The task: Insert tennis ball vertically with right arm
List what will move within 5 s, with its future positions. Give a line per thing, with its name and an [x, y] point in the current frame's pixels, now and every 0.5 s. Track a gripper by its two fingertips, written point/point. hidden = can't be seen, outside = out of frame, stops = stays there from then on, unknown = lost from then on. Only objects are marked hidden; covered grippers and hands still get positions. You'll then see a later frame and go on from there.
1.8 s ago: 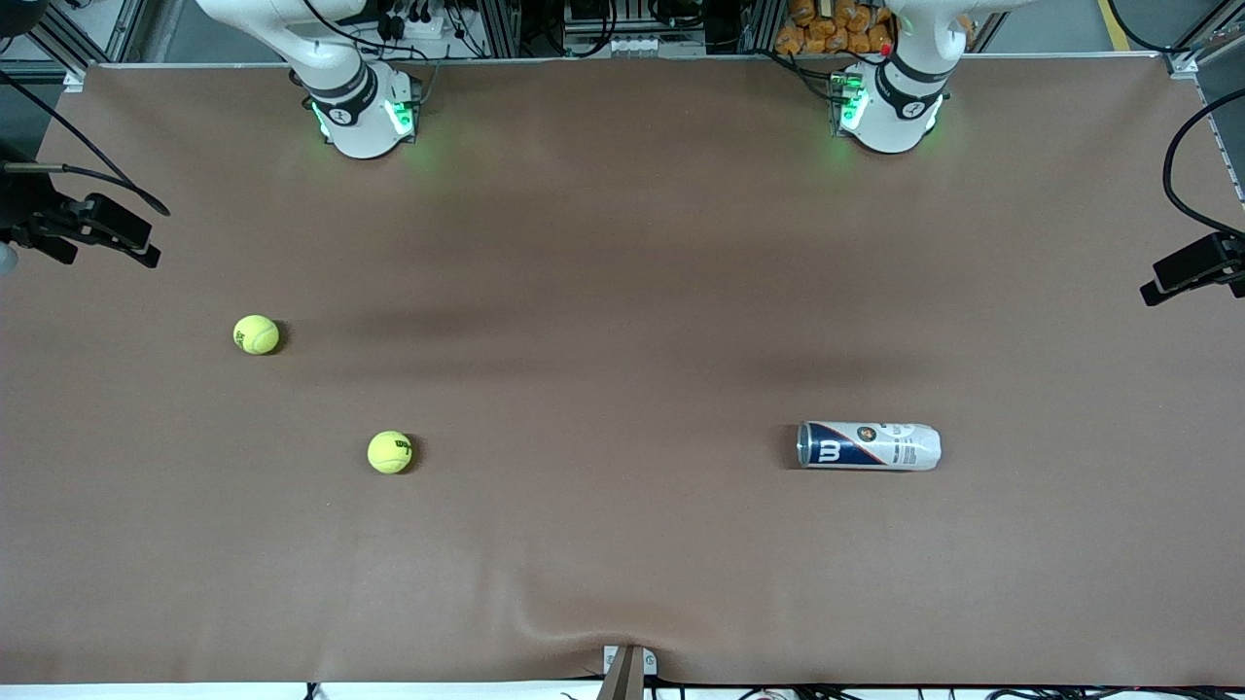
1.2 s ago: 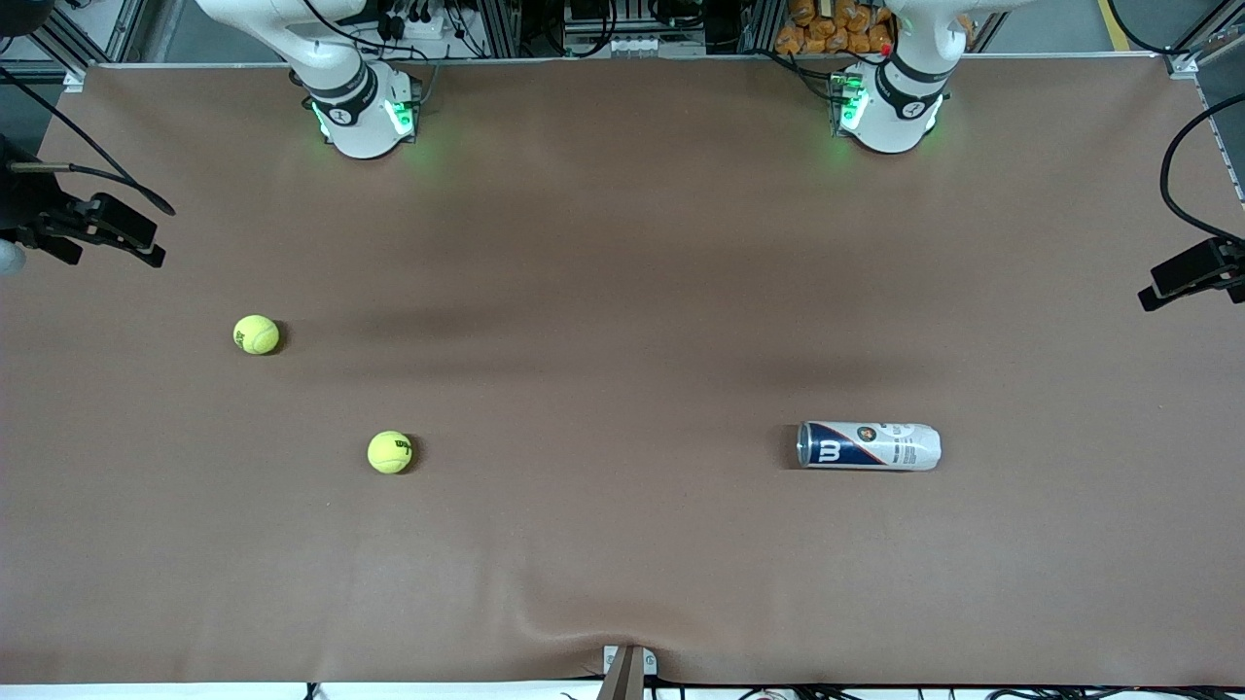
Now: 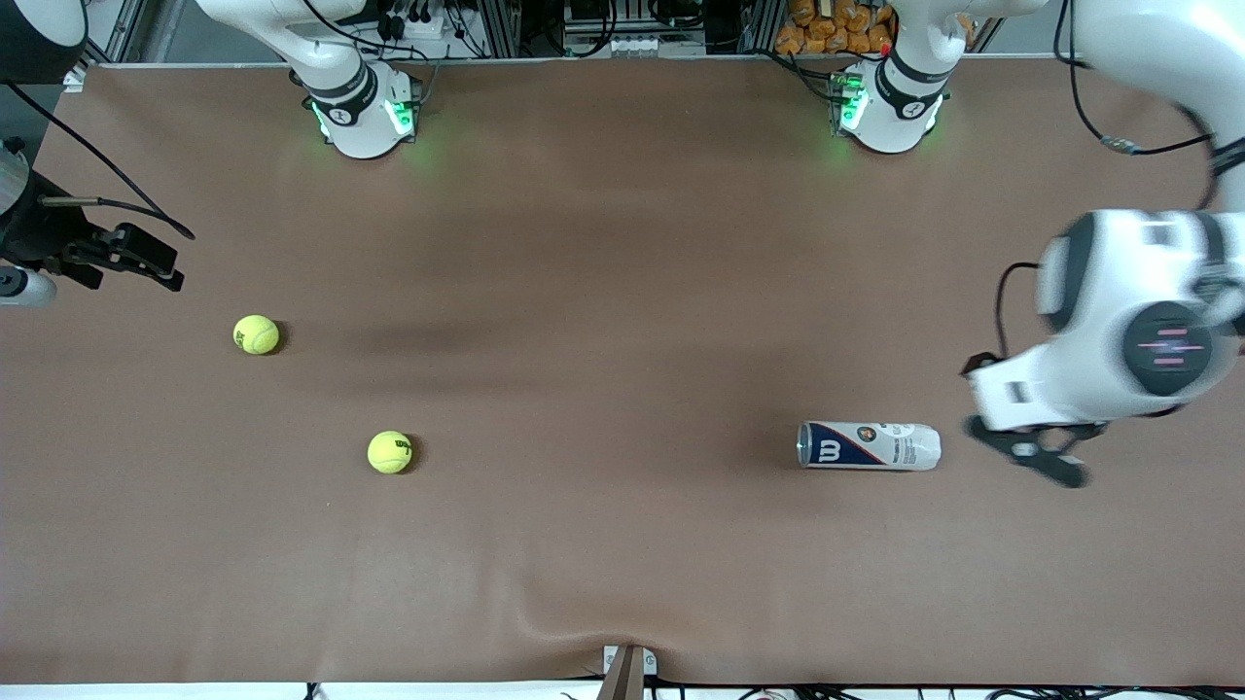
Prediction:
white and blue tennis ball can: [870, 445] [870, 446] [870, 447] [870, 447] [870, 447] [873, 455] [878, 465] [872, 466] [824, 456] [755, 463] [691, 470]
robot's left gripper: [981, 386]/[1049, 418] [872, 396]/[916, 441] [851, 419]/[880, 465] [847, 428]/[871, 476] [835, 431]/[857, 478] [839, 438]/[857, 479] [844, 451]/[855, 479] [846, 461]/[858, 489] [792, 432]/[815, 457] [739, 459]/[768, 480] [659, 464]/[692, 482]
robot's right gripper: [104, 283]/[178, 285] [120, 305]/[193, 306] [149, 353]/[219, 353] [256, 435]/[318, 432] [331, 473]/[387, 468] [351, 476]/[404, 472] [358, 464]/[410, 460] [367, 457]/[411, 452] [376, 462]/[411, 458] [378, 449]/[417, 447] [380, 443]/[420, 445]

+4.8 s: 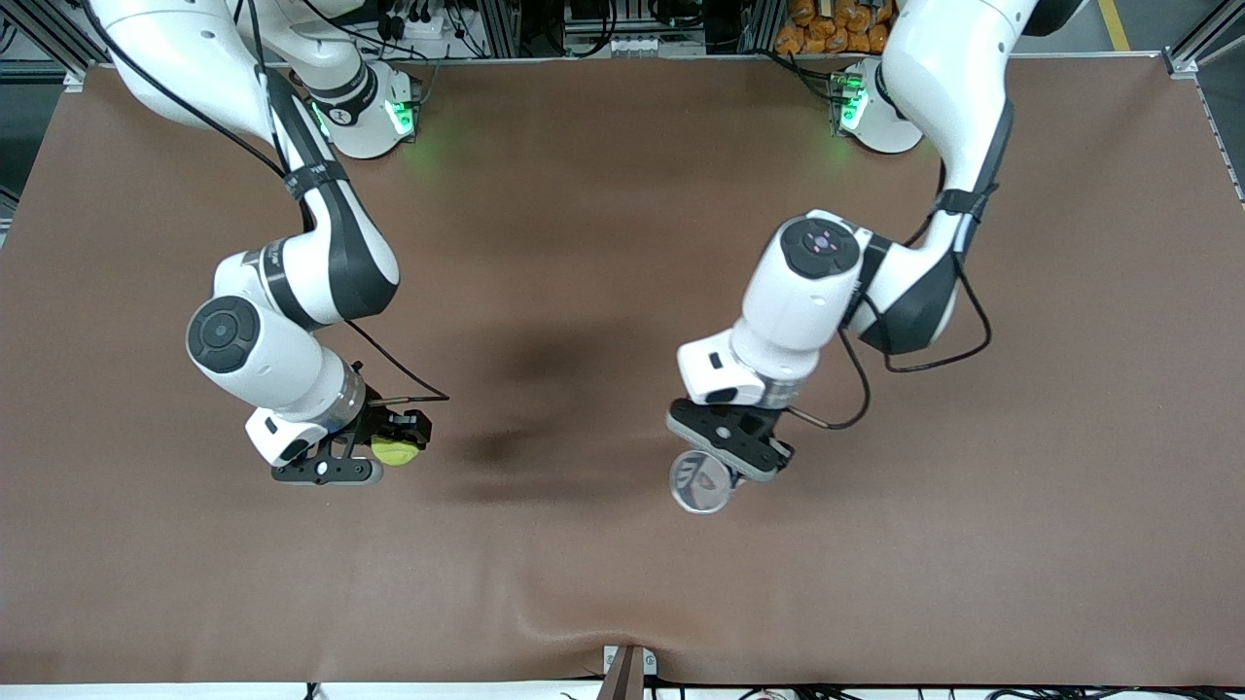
yellow tennis ball: [395, 443] [386, 448] [376, 454] [360, 468] [416, 478] [486, 475] [534, 469] [565, 456] [569, 452] stops
white and blue tennis ball can: [716, 473] [657, 466] [603, 461] [601, 468] [597, 466] [580, 458] stops
robot's left gripper: [695, 464]/[726, 482] [616, 461]/[649, 478] [572, 462]/[603, 480] [580, 471]/[609, 488] [576, 467]/[604, 484] [555, 452]/[582, 470] [557, 453]/[584, 472] stops
robot's right gripper: [380, 444]/[420, 443] [380, 444]/[421, 448] [362, 453]/[403, 461] [350, 464]/[387, 483] [412, 474]/[440, 501] [482, 473]/[504, 503] [531, 466]/[553, 495] [559, 453]/[583, 480] [562, 444]/[585, 472] [567, 435]/[591, 462] [563, 428]/[595, 463]

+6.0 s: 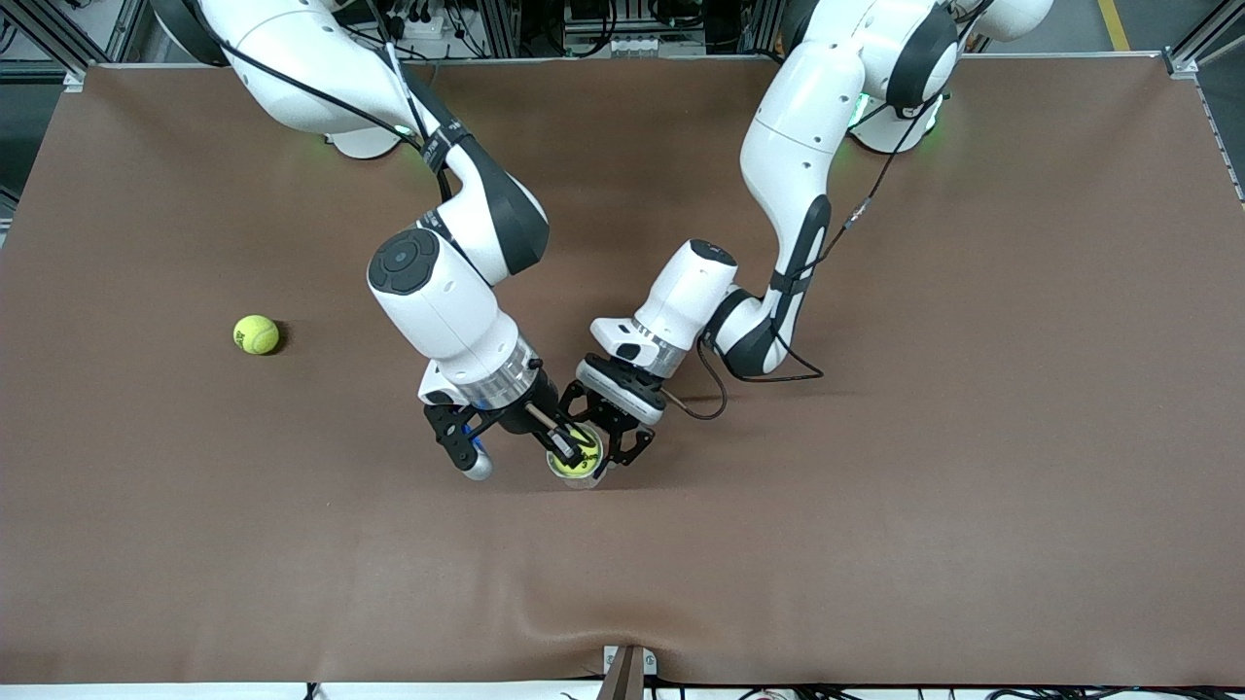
yellow tennis ball: [255, 334] [255, 334] [255, 334] [255, 334] [255, 334] [255, 334] [255, 334] [254, 337] [246, 351] [239, 366] [270, 385]
robot's right gripper: [576, 462]/[576, 462] [574, 461]/[575, 461] [575, 459]/[575, 459] [479, 441]/[483, 443] [270, 398]/[320, 399] [205, 355]/[261, 342] [211, 337]/[259, 320] [219, 340]/[267, 324] [226, 342]/[271, 327] [221, 347]/[254, 336] [254, 395]/[290, 391]

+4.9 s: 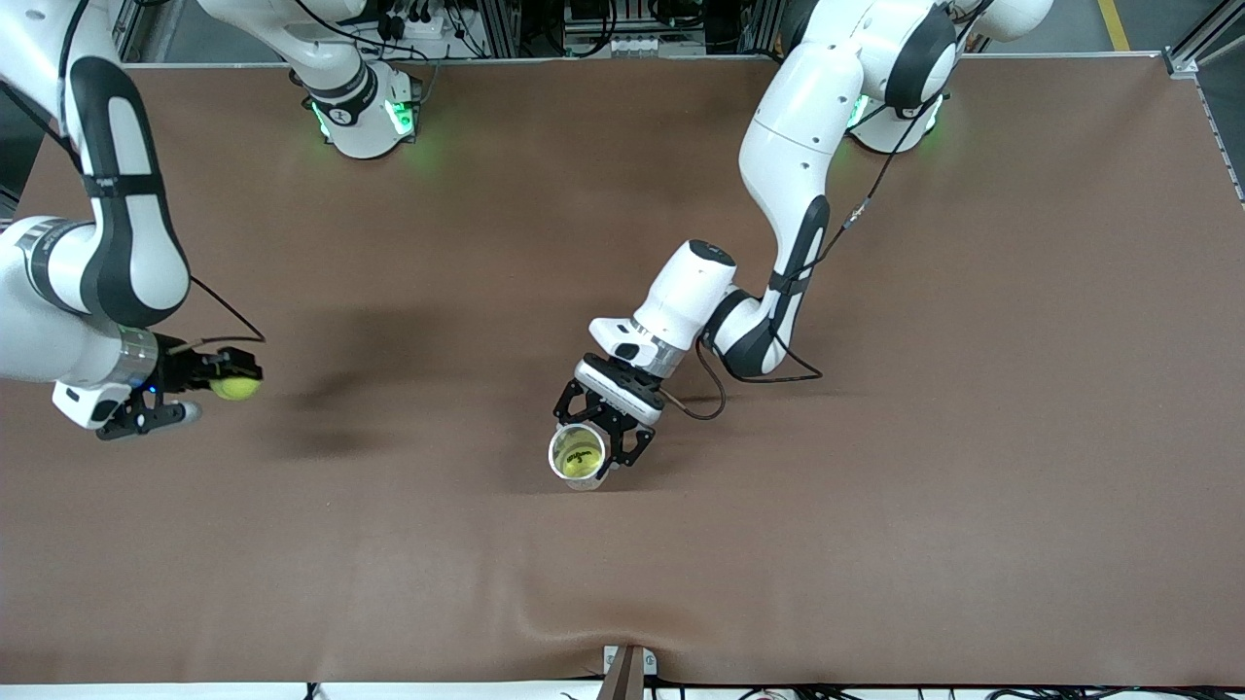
yellow tennis ball: [233, 377] [368, 405] [479, 428] [520, 439] [562, 450] [573, 451] stops
robot's left gripper: [556, 450]/[595, 477] [556, 450]/[595, 477] [556, 450]/[595, 477] [556, 449]/[596, 477] [556, 448]/[597, 477] [556, 448]/[597, 477] [555, 447]/[599, 477] [552, 444]/[601, 478] [540, 443]/[590, 479] [520, 435]/[574, 476] [534, 440]/[601, 478]
robot's right gripper: [224, 384]/[260, 375] [379, 395]/[415, 407] [479, 431]/[508, 454] [541, 454]/[570, 476] [559, 446]/[589, 466] [556, 446]/[589, 466] [549, 440]/[592, 468] [523, 431]/[569, 459] [372, 374]/[433, 385] [171, 294]/[251, 285] [40, 234]/[124, 226]

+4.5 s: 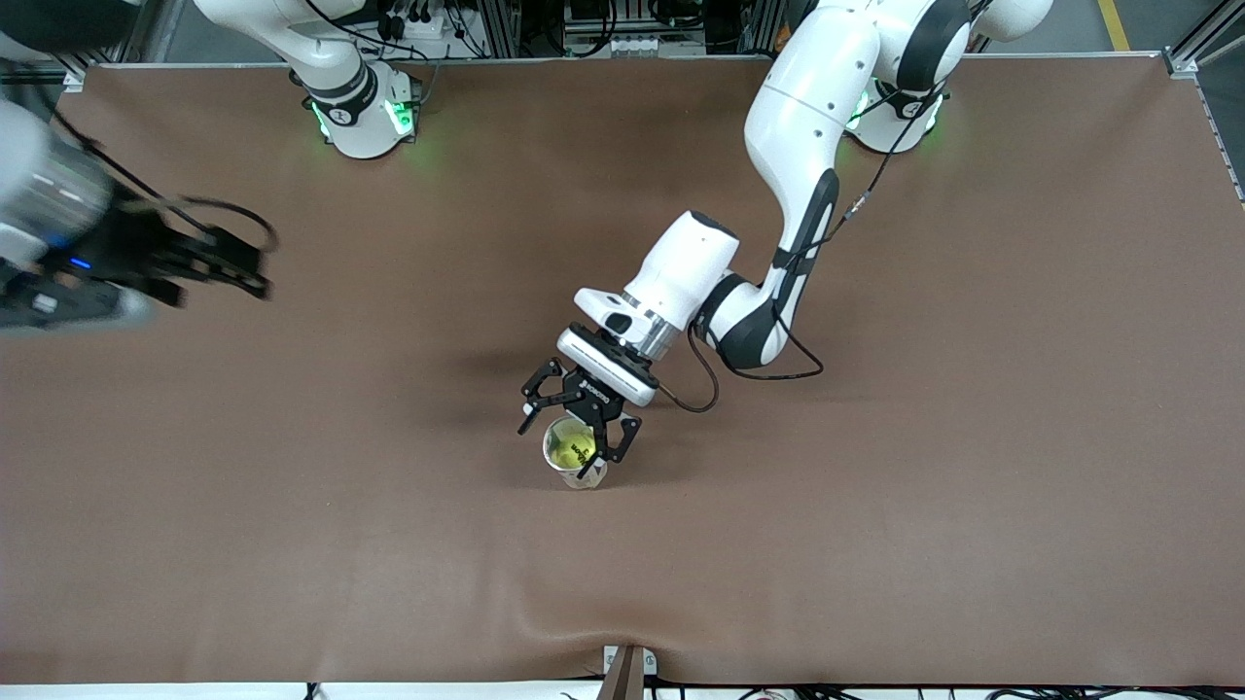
robot's left gripper: [521, 436]/[575, 476] [531, 441]/[596, 479] [630, 429]/[706, 455] [830, 444]/[908, 445] [969, 429]/[1041, 422] [1049, 380]/[1126, 377] [1101, 301]/[1181, 296] [1120, 255]/[1202, 249] [1111, 255]/[1192, 251] [1113, 238]/[1195, 234] [1100, 218]/[1181, 214]
robot's right gripper: [186, 299]/[265, 292] [42, 236]/[126, 229] [29, 226]/[113, 221] [20, 225]/[103, 220] outside/[59, 218] outside/[79, 237] [24, 249]/[102, 241] [31, 237]/[108, 228] [31, 232]/[110, 223] [31, 235]/[111, 226] [20, 234]/[102, 225]

